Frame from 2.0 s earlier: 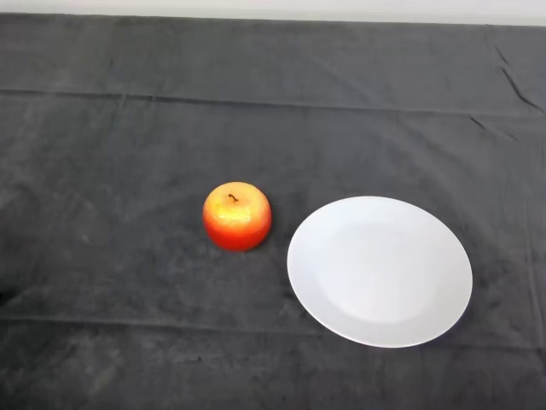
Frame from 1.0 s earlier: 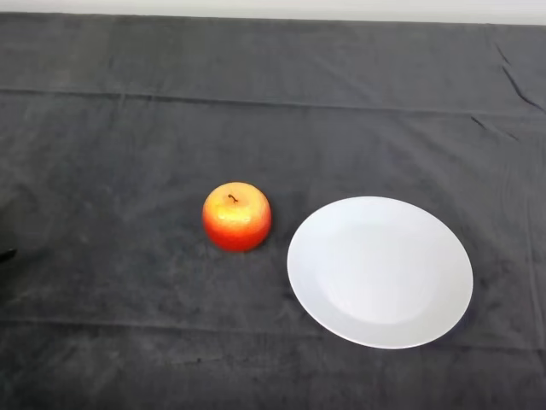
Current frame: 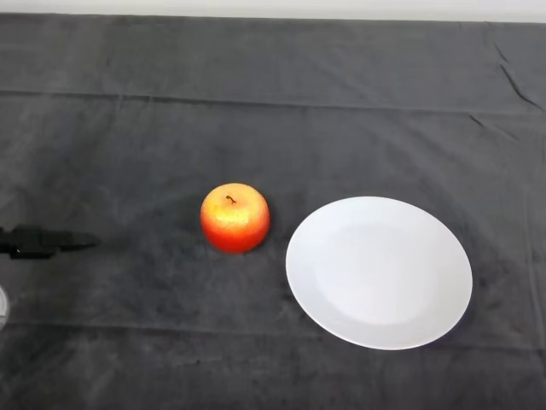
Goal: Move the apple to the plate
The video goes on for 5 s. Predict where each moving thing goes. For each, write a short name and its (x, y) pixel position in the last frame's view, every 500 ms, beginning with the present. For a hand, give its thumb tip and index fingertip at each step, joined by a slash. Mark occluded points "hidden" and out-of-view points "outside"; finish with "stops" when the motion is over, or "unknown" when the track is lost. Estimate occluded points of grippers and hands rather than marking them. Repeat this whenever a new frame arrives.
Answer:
red and yellow apple: (236, 217) (236, 217) (236, 217) (236, 217) (236, 217) (258, 215) (272, 207) stops
black robot hand: (99, 242)/(0, 81) (148, 241)/(46, 72) (189, 261)/(106, 97) (228, 278)/(160, 112) (241, 257)/(221, 163) (247, 243)/(247, 188) (288, 188)/(293, 147) (292, 220)/(280, 93) (276, 269)/(222, 107) (309, 275)/(274, 105) (313, 267)/(284, 100)

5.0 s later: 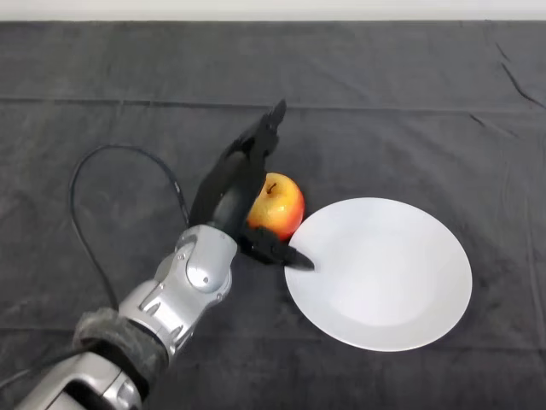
red and yellow apple: (270, 207) (267, 203) (270, 199) (331, 132) (352, 185) (390, 237) (380, 261) stops
black robot hand: (313, 267)/(284, 100) (291, 234)/(295, 173) (295, 229)/(299, 170) (356, 172)/(368, 95) (375, 229)/(392, 156) (407, 284)/(434, 214) (395, 305)/(424, 241) (394, 303)/(427, 235) (363, 311)/(386, 138) (325, 229)/(297, 30) (242, 167)/(138, 0)

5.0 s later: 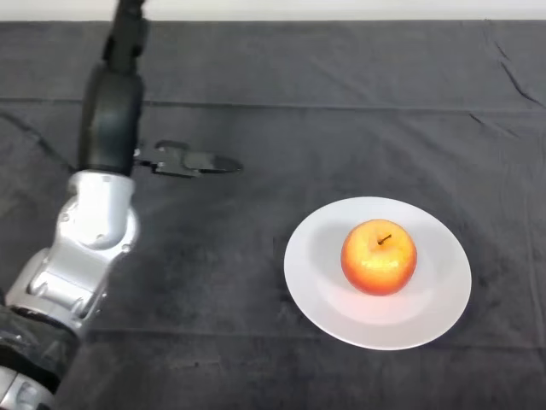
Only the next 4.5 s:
black robot hand: (242, 167)/(138, 0) (134, 173)/(0, 13) (61, 162)/(0, 26) outside outside outside outside outside outside outside

